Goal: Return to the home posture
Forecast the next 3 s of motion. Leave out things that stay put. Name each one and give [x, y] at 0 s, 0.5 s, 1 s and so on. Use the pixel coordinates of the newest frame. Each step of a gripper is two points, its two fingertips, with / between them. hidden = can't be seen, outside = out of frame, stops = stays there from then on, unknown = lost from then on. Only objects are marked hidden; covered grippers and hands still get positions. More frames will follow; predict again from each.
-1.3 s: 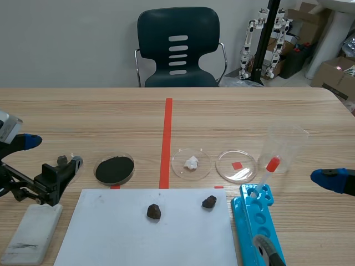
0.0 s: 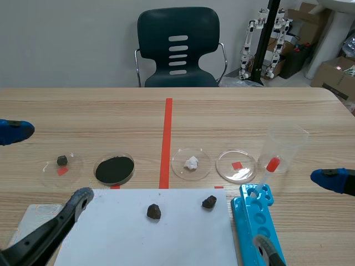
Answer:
robot's left gripper: [29, 131]/[81, 183] [43, 146]/[92, 208] [44, 148]/[92, 210] [44, 148]/[92, 210] [47, 150]/[94, 214] stops

